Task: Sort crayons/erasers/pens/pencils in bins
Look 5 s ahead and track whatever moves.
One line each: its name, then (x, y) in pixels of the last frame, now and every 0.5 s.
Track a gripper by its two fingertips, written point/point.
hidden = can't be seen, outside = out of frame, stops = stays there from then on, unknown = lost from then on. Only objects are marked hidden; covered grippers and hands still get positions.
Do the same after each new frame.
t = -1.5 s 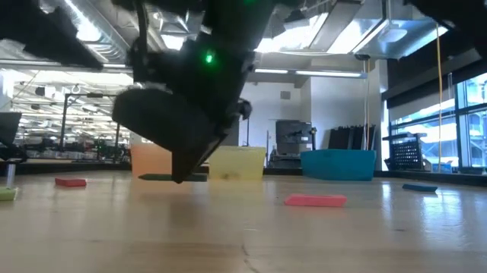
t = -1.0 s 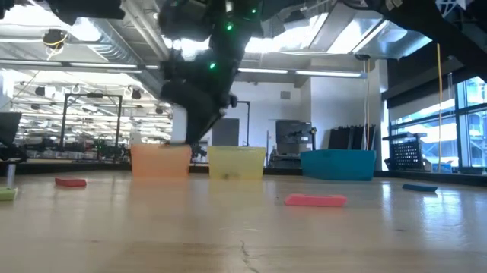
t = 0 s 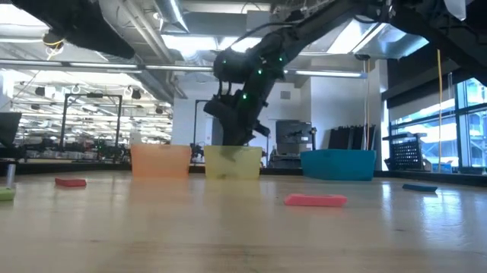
blue eraser: (419, 188) (419, 188) (419, 188) (419, 188) (419, 188) (420, 188) (410, 187) (338, 153) (272, 119) (226, 116) (189, 115)
robot's left gripper: (132, 56)/(134, 54) (137, 76)/(141, 76) (138, 78)/(141, 78) (165, 67)/(168, 66) (210, 72)/(213, 70) (212, 91)/(216, 90) (216, 84)/(220, 83) (215, 83)/(218, 80) (214, 83)/(218, 82) (213, 87)/(214, 89) (201, 94)/(202, 97)
robot's right gripper: (223, 155)/(226, 156) (228, 158)/(232, 158) (229, 125)/(239, 125) (339, 126)/(327, 125) (438, 157)/(400, 154) (434, 188)/(400, 183) (426, 191)/(406, 188) (344, 161)/(331, 156) (272, 114)/(268, 113) (226, 113)/(230, 114) (185, 121)/(190, 120)

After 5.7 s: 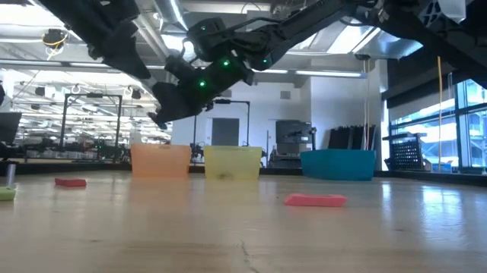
blue eraser: (157, 121) (142, 105) (137, 93) (138, 93) (139, 96) (140, 100) (151, 123) (165, 148) hidden hidden hidden
robot's left gripper: (145, 78)/(149, 78) (130, 76)/(132, 71) (131, 83)/(135, 77) (133, 91)/(137, 85) (137, 87)/(137, 85) (137, 93)/(137, 93) (154, 127)/(154, 127) (170, 138)/(171, 138) (172, 157)/(172, 158) (170, 160)/(172, 161) (173, 124)/(176, 125)
robot's right gripper: (156, 120)/(162, 120) (141, 105)/(147, 103) (142, 99)/(147, 94) (137, 90)/(142, 85) (136, 89)/(141, 84) (154, 114)/(160, 112) (156, 117)/(161, 117) (218, 82)/(218, 82) (235, 74)/(235, 75) (235, 67)/(236, 68) (236, 72)/(237, 72)

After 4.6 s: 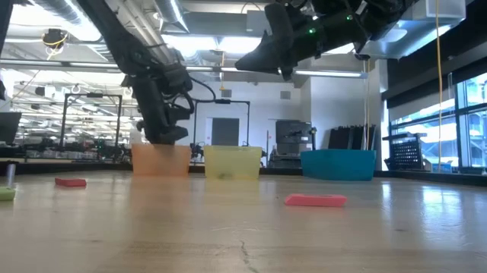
pink eraser: (315, 200) (315, 200) (315, 200) (315, 200) (314, 200) (298, 173) (266, 120) (251, 99) (268, 128) (294, 179) (294, 180)
robot's left gripper: (169, 158)/(172, 159) (174, 120)/(178, 120) (207, 90)/(208, 87) (218, 92)/(214, 90) (229, 103)/(223, 103) (230, 103)/(225, 103) (235, 101)/(234, 92) (235, 96)/(234, 82) (239, 98)/(239, 86) (238, 97)/(238, 85) (240, 91)/(239, 79)
robot's right gripper: (235, 67)/(235, 67) (239, 79)/(239, 79) (263, 127)/(259, 130) (323, 187)/(309, 184) (324, 217)/(318, 212) (301, 189)/(297, 184) (268, 124)/(266, 119) (250, 97)/(249, 91) (248, 87)/(248, 82) (268, 126)/(268, 122) (292, 165)/(295, 162)

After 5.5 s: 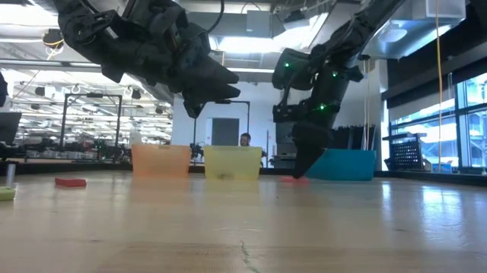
pink eraser: (294, 180) (292, 177) (291, 177) (253, 137) (231, 113) (232, 111) (230, 112) (216, 117) (195, 131) (175, 145) hidden
robot's left gripper: (239, 94)/(238, 83) (239, 95)/(237, 85) (235, 105)/(233, 97) (232, 110)/(227, 107) (228, 121)/(226, 119) (231, 117)/(229, 115) (229, 115)/(229, 115) (193, 106)/(193, 106) (162, 131)/(162, 131) (162, 144)/(164, 144) (165, 142)/(171, 142)
robot's right gripper: (296, 180)/(297, 177) (298, 189)/(298, 188) (294, 182)/(294, 181) (246, 140)/(246, 141) (225, 110)/(225, 110) (235, 121)/(235, 121) (235, 121)/(236, 122) (271, 145)/(277, 140) (255, 134)/(261, 132) (233, 116)/(241, 117) (216, 97)/(225, 105)

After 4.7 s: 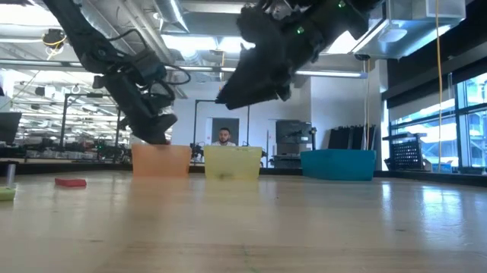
red eraser: (71, 183) (71, 183) (71, 183) (71, 183) (54, 177) (89, 173) (129, 162) (162, 132) (171, 104) (170, 103) (165, 95)
robot's left gripper: (162, 148)/(166, 148) (171, 129)/(176, 128) (169, 83)/(171, 80) (149, 91)/(151, 88) (147, 89)/(150, 87) (147, 89)/(150, 87) (145, 91)/(147, 90) (157, 96)/(154, 94) (169, 98)/(164, 95) (167, 99)/(159, 96) (167, 102)/(161, 100)
robot's right gripper: (219, 102)/(228, 108) (211, 99)/(220, 107) (137, 122)/(151, 128) (60, 165)/(89, 163) (61, 200)/(85, 195) (65, 195)/(68, 195) (136, 174)/(137, 172) (169, 129)/(171, 129) (175, 108)/(177, 108) (174, 106)/(176, 106) (171, 103)/(172, 103)

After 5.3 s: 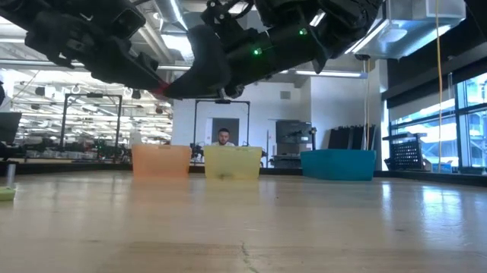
red eraser: (161, 90) (161, 93) (166, 108) (165, 138) hidden hidden hidden hidden hidden hidden hidden
robot's left gripper: (167, 89)/(159, 87) (164, 91)/(164, 91) (172, 93)/(172, 93) (164, 138)/(164, 138) (167, 158)/(167, 158) (161, 159)/(164, 161) (176, 119)/(181, 119) (181, 87)/(183, 85) (157, 118)/(159, 117) (163, 113)/(165, 112) (164, 113)/(166, 111)
robot's right gripper: (166, 95)/(168, 95) (165, 95)/(167, 96) (211, 85)/(223, 88) (214, 84)/(227, 87) (215, 85)/(228, 88) (216, 86)/(229, 91) (165, 107)/(179, 116) (80, 143)/(102, 145) outside/(26, 169) outside outside

